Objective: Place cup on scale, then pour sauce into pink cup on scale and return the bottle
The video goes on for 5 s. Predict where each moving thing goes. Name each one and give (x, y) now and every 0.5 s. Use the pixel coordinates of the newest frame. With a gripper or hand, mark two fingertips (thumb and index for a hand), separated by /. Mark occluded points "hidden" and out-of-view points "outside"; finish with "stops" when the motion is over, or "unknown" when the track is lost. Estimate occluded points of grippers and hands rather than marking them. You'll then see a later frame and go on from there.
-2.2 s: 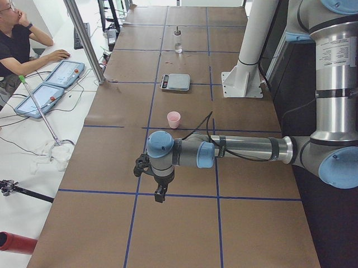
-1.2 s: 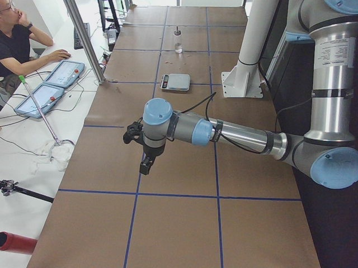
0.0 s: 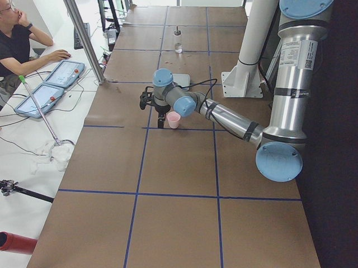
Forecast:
pink cup: (174, 119) (174, 119) (174, 119) (174, 119) (174, 119) (174, 119) (172, 105) (171, 88) (170, 76) (170, 70) (172, 73)
hand on the left: (16, 15)/(13, 7) (16, 15)/(13, 7) (16, 15)/(13, 7) (16, 15)/(13, 7) (16, 15)/(13, 7) (16, 15)/(13, 7) (16, 15)/(13, 7) (16, 15)/(13, 7) (16, 15)/(13, 8) (14, 17)/(10, 10) (10, 18)/(6, 13)
robot's left gripper: (161, 128)/(164, 114) (168, 125)/(168, 113) (170, 128)/(170, 115) (173, 129)/(173, 117) (174, 130)/(174, 119) (174, 127)/(174, 123) (174, 119)/(174, 119) (172, 90)/(172, 90) (172, 72)/(172, 72) (174, 74)/(174, 74) (176, 76)/(175, 76)

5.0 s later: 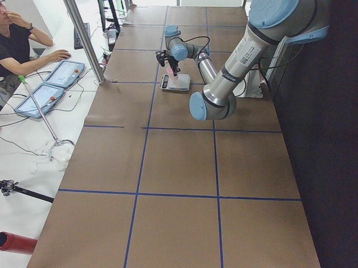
robot's left gripper: (176, 76)/(175, 76) (177, 79)/(176, 77) (183, 78)/(179, 69) (178, 75)/(174, 65) (173, 73)/(170, 62) (168, 79)/(166, 68) (159, 94)/(161, 83) (149, 117)/(159, 106) (145, 127)/(158, 117) stops
robot's right gripper: outside outside outside outside (185, 6)/(187, 3) (190, 20)/(192, 16) (191, 32)/(192, 26) (185, 37)/(187, 31) (183, 42)/(184, 36) (183, 44)/(183, 38) (182, 47)/(182, 40)

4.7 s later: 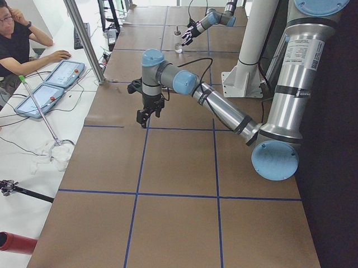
clear glass sauce bottle: (178, 42) (178, 42) (178, 42) (178, 42) (178, 42) (177, 41) (173, 38) (169, 36) (166, 33) (168, 35) (170, 38)
hand on the right: (63, 51)/(71, 54) (63, 51)/(71, 54) (63, 51)/(70, 53) (62, 51)/(68, 52) (61, 51)/(64, 50) (60, 51)/(60, 47) stops
robot's left gripper: (144, 127)/(157, 118) (144, 127)/(157, 118) (144, 127)/(156, 117) (144, 127)/(156, 117) (144, 127)/(156, 117) (143, 126)/(156, 116) (144, 125)/(156, 115) (143, 128)/(156, 118) (135, 146)/(149, 134) (128, 185)/(144, 170) (129, 192)/(145, 178)
robot's right gripper: (182, 45)/(183, 38) (181, 47)/(182, 40) (181, 47)/(181, 40) (179, 47)/(180, 40) (178, 48)/(178, 41) (175, 46)/(176, 40) (170, 40)/(170, 35) (168, 39)/(167, 33) (164, 38)/(162, 32) (162, 37)/(160, 29) (165, 41)/(163, 32)

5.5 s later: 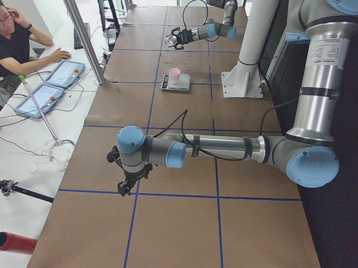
clear glass sauce bottle: (172, 40) (173, 46) (173, 50) (172, 50) (170, 51) (169, 50) (168, 49) (168, 50) (167, 50) stops
hand on the right: (60, 51)/(61, 47) (60, 51)/(61, 48) (60, 51)/(61, 48) (60, 51)/(61, 48) (61, 51)/(62, 48) (61, 51)/(67, 51) (62, 51)/(70, 54) stops
robot's left gripper: (129, 193)/(145, 178) (129, 194)/(145, 179) (129, 197)/(145, 182) stops
robot's right gripper: (169, 46)/(167, 37) (170, 49)/(168, 41) (169, 51)/(167, 43) (168, 52)/(166, 45) (167, 51)/(165, 44) (165, 49)/(163, 43) (164, 46)/(162, 42) (164, 44)/(162, 41) (163, 48)/(162, 43) (164, 53)/(162, 46) (164, 56)/(163, 48)

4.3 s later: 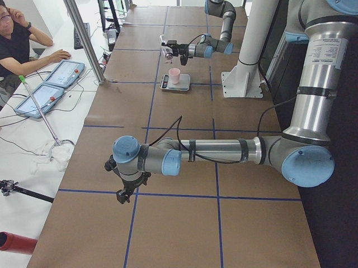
clear glass sauce bottle: (167, 50) (167, 52) (167, 53) (166, 45) (164, 37) (164, 32) (166, 34) (169, 36) (171, 37) (172, 39) (173, 41)
hand on the left: (12, 16)/(8, 9) (13, 17)/(9, 10) (13, 17)/(10, 10) (13, 18)/(9, 12) (13, 18)/(8, 14) (14, 18)/(9, 15) (17, 17)/(13, 12) (20, 15)/(16, 9) (23, 15)/(19, 8) (23, 16)/(20, 10) (24, 17)/(21, 12)
hand on the right: (63, 51)/(70, 54) (63, 51)/(70, 54) (63, 51)/(70, 54) (63, 51)/(70, 54) (63, 51)/(70, 54) (58, 49)/(65, 50) (45, 40)/(48, 39) (31, 31)/(32, 27) (21, 25)/(19, 19) (19, 25)/(17, 20) (18, 25)/(16, 21)
robot's left gripper: (128, 200)/(144, 185) (128, 199)/(143, 184) (127, 199)/(143, 183) (126, 197)/(142, 182) (125, 196)/(141, 181) (123, 193)/(140, 178) (121, 189)/(138, 174) stops
robot's right gripper: (164, 51)/(162, 45) (164, 55)/(162, 47) (165, 57)/(163, 49) (167, 52)/(165, 43) (165, 45)/(165, 39) (160, 35)/(161, 30) (161, 36)/(163, 32) (164, 38)/(167, 33) (168, 41)/(171, 37) (170, 43)/(172, 38) (171, 45)/(173, 40)

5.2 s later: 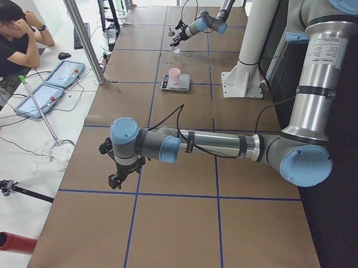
robot's right gripper: (171, 45)/(173, 40) (171, 45)/(174, 40) (171, 45)/(174, 40) (171, 46)/(175, 39) (172, 45)/(175, 38) (175, 45)/(178, 38) (177, 46)/(180, 39) (182, 44)/(185, 37) (192, 41)/(195, 33) (195, 33)/(197, 26) (187, 17)/(188, 9)

